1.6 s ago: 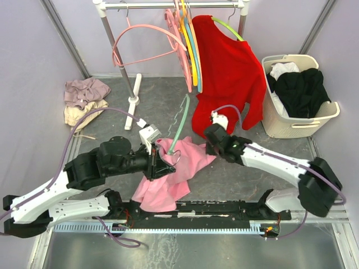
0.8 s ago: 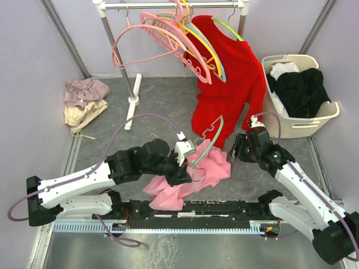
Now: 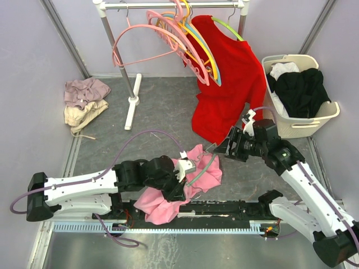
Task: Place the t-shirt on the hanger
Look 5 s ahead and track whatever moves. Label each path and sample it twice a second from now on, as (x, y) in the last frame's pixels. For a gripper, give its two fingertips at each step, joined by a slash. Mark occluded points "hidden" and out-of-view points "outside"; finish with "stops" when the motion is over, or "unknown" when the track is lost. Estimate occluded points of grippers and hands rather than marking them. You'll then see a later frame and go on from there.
pink t-shirt: (178, 186) (175, 186) (172, 185) (177, 182) (183, 195) (184, 197) stops
mint green hanger: (189, 177) (195, 167) (200, 157) (211, 154) (210, 179) (209, 184) stops
robot's left gripper: (184, 198)/(185, 198) (187, 196)/(188, 197) (187, 187)/(187, 187) (205, 170)/(206, 171) (209, 173)/(213, 183) (196, 171)/(202, 180) (188, 163)/(198, 170) (194, 162)/(204, 168) (197, 166)/(203, 170) (195, 167)/(204, 172) (195, 167)/(204, 173)
robot's right gripper: (214, 151)/(224, 155) (202, 156)/(210, 160) (201, 153)/(201, 153) (225, 133)/(225, 134) (222, 169)/(222, 169) (220, 175)/(220, 175) stops

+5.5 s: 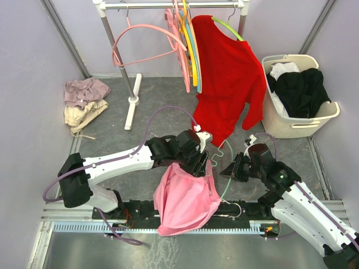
pink t-shirt: (186, 198) (186, 198) (183, 188) (183, 180) (183, 181) (182, 183) stops
mint green hanger: (208, 186) (207, 186) (203, 171) (200, 158) (199, 164) (196, 168) (196, 170) stops
robot's left gripper: (196, 169)/(204, 175) (199, 173)/(199, 173) (194, 141)/(194, 141) (198, 121)/(198, 121) (197, 119)/(197, 119) (194, 120)/(194, 120) (195, 118)/(195, 118) (194, 116)/(194, 116) (194, 117)/(194, 117) (195, 118)/(195, 118) (197, 119)/(197, 119)
robot's right gripper: (221, 174)/(221, 175) (220, 174)/(221, 174) (214, 160)/(215, 161) (209, 145)/(209, 145) (203, 153)/(203, 153) (199, 157)/(199, 157) (196, 160)/(197, 160) (201, 160)/(202, 160) (201, 161)/(202, 161) (199, 161)/(200, 161) (197, 161)/(198, 161)

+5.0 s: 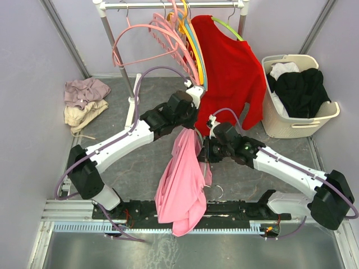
pink t-shirt: (182, 184) (178, 181) (174, 171) (175, 169) (178, 179) (179, 180) (180, 181) (182, 180) (181, 180) (178, 177) (183, 170)
mint green hanger: (196, 171) (194, 170) (194, 164) (197, 160) (201, 168) (202, 168) (203, 171) (202, 172) (202, 172) (200, 168) (204, 162)
robot's left gripper: (196, 119)/(196, 119) (198, 117)/(198, 117) (205, 106)/(205, 106) (222, 114)/(222, 114) (218, 134)/(218, 134) (212, 129)/(212, 129) (214, 119)/(214, 119) (219, 117)/(219, 117) (222, 118)/(222, 118) (227, 119)/(227, 119) (232, 118)/(232, 118)
robot's right gripper: (197, 161)/(197, 161) (194, 160)/(194, 160) (191, 153)/(192, 153) (196, 150)/(196, 150) (209, 157)/(210, 157) (210, 159)/(210, 159) (210, 164)/(210, 164) (207, 165)/(208, 165) (206, 164)/(206, 164) (200, 160)/(200, 160) (209, 150)/(210, 150)

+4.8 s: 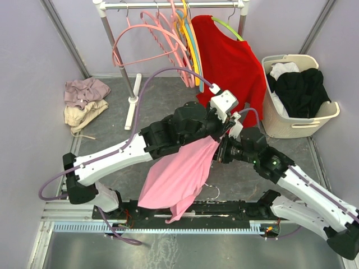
pink t-shirt: (179, 174) (188, 165) (188, 167) (188, 175) (186, 179) (184, 178) (180, 176) (181, 176) (190, 167) (212, 152) (234, 141)
mint green hanger: (201, 164) (207, 160) (207, 163) (207, 169) (205, 172) (202, 172) (199, 166) (201, 166) (206, 162) (225, 152) (244, 145)
robot's left gripper: (235, 122)/(235, 122) (230, 128)/(230, 128) (216, 132)/(216, 132) (218, 116)/(218, 116) (220, 113)/(220, 113) (222, 115)/(222, 115) (221, 115)/(221, 115) (224, 117)/(227, 120) (217, 108)/(220, 111) (184, 102)/(187, 103) (171, 134)/(173, 135)
robot's right gripper: (202, 155)/(203, 155) (214, 147)/(214, 147) (214, 152)/(214, 152) (212, 161)/(212, 161) (208, 164)/(208, 164) (203, 163)/(203, 163) (199, 154)/(200, 154) (204, 154)/(204, 154) (213, 151)/(214, 151) (234, 131)/(235, 131) (260, 132)/(260, 132)

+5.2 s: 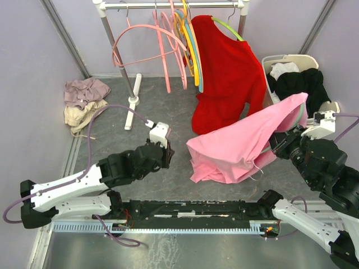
pink t-shirt: (244, 141) (245, 140) (245, 142) (248, 143) (248, 142) (246, 139) (242, 138) (227, 148) (218, 148) (212, 146) (208, 145)
mint green hanger: (253, 146) (255, 145) (255, 147) (258, 149) (257, 147) (255, 145) (252, 144) (238, 153) (227, 149) (217, 142) (214, 141)
robot's left gripper: (171, 150)/(173, 150) (178, 156)/(188, 162) (181, 151)/(191, 157) (183, 142)/(183, 142) (183, 154)/(187, 158) (185, 150)/(185, 150) (173, 119)/(173, 119) (159, 129)/(164, 130) (180, 162)/(185, 165) (192, 175)/(200, 179) (192, 169)/(205, 176)
robot's right gripper: (268, 132)/(269, 132) (271, 131)/(272, 131) (270, 133)/(271, 133) (276, 135)/(276, 135) (273, 131)/(274, 132) (272, 129)/(273, 130) (271, 129)/(272, 130) (256, 148)/(257, 148) (246, 148)/(246, 148) (233, 137)/(234, 138) (231, 135)/(231, 136)

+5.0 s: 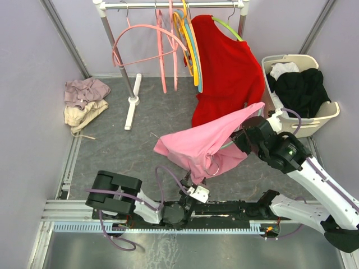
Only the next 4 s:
pink t-shirt: (208, 145) (208, 143) (208, 146) (208, 148) (208, 149) (207, 151) (202, 153) (199, 154) (197, 155)
mint green hanger: (214, 141) (214, 141) (214, 144) (214, 146) (213, 149) (213, 151) (210, 153) (208, 153) (208, 154)
robot's left gripper: (192, 170)/(205, 176) (191, 162)/(191, 162) (174, 156)/(174, 156) (172, 144)/(174, 144) (171, 130)/(177, 132) (178, 159)/(187, 168) (183, 167)/(192, 177) (186, 164)/(195, 175) (193, 163)/(200, 172)
robot's right gripper: (231, 135)/(231, 136) (233, 135)/(233, 136) (233, 140)/(234, 141) (232, 143)/(232, 143) (231, 147)/(232, 147) (229, 149)/(230, 150) (226, 150)/(227, 151) (223, 151)/(224, 152) (223, 150)/(223, 151)

